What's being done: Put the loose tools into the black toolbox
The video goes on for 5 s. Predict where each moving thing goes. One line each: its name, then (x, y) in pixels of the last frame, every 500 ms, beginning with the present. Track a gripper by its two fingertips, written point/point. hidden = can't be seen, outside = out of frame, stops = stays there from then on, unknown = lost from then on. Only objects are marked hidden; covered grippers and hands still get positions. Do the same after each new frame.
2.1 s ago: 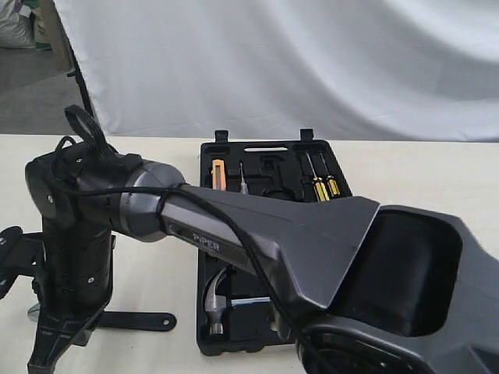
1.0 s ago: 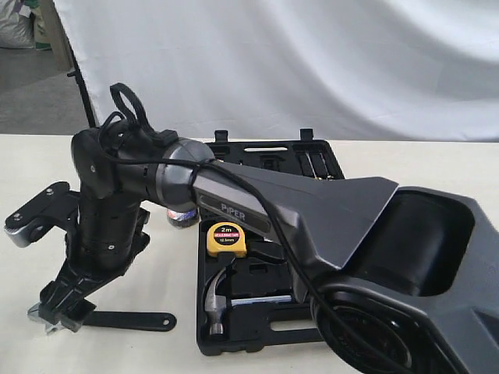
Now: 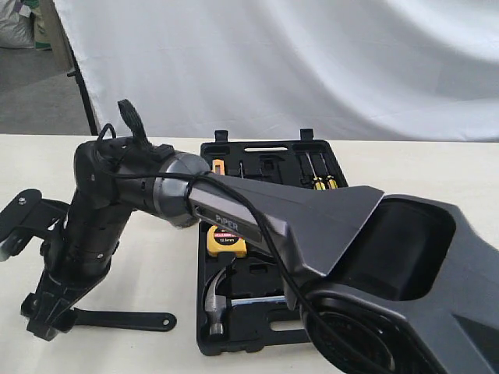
adjustable wrench with black handle: (101, 318) (101, 321) (93, 360) hidden hidden hidden (270, 302) (270, 302) (274, 304) (279, 307) (292, 309)
robot's right gripper: (40, 334)/(76, 277) (36, 342)/(62, 293) (29, 371)/(50, 335) outside outside/(141, 368) (222, 279)/(236, 255) (269, 228)/(270, 228) (250, 236)/(290, 224) (260, 253)/(303, 250) (258, 275)/(307, 272) (280, 264)/(292, 264)

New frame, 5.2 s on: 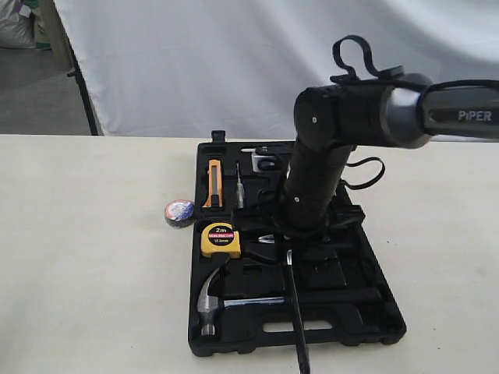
adjustable wrench with black handle: (296, 310) (304, 288) (301, 277) (300, 275) (300, 275) (300, 276) (300, 276) (300, 276) (300, 276) (300, 272) (301, 269)
robot's right gripper: (280, 255)/(291, 255) (314, 169)/(325, 165) (279, 231)/(284, 220) (266, 259)/(271, 247) (271, 277)/(292, 227) (287, 254)/(288, 253) (299, 253)/(326, 227) (285, 253)/(299, 218) (285, 276)/(291, 242) (292, 279)/(294, 262) (296, 278)/(296, 264)

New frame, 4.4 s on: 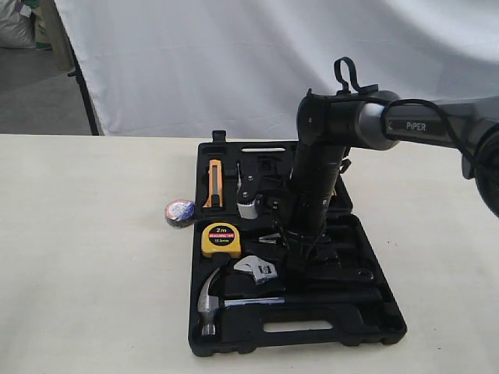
roll of electrical tape: (180, 213) (180, 213) (180, 213) (180, 213) (180, 213) (180, 213) (180, 213) (180, 213) (197, 207) (234, 194) (271, 181)
robot's right gripper: (290, 281)/(293, 258) (295, 277)/(296, 264) (294, 279)/(297, 250) (297, 165)/(298, 164) (313, 275)/(313, 274) (315, 222)/(315, 222) (266, 171)/(266, 171) (176, 198)/(204, 178) (162, 208)/(193, 183) (162, 240)/(184, 218) (212, 167)/(237, 152)

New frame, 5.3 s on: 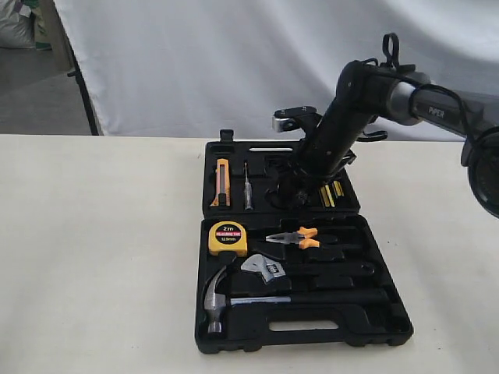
roll of electrical tape: (290, 193) (286, 195) (280, 193) stops
robot's right gripper: (281, 198)/(305, 190) (278, 200)/(301, 191) (267, 202)/(290, 192) (267, 204)/(294, 193) (265, 177)/(291, 170) (276, 203)/(276, 203) (299, 147)/(299, 147) (364, 135)/(364, 135) (403, 81)/(403, 81) outside outside

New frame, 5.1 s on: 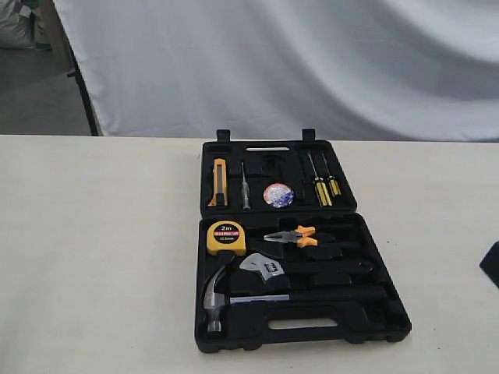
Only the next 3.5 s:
robot's right gripper: outside (486, 276)/(486, 276) outside outside outside stops

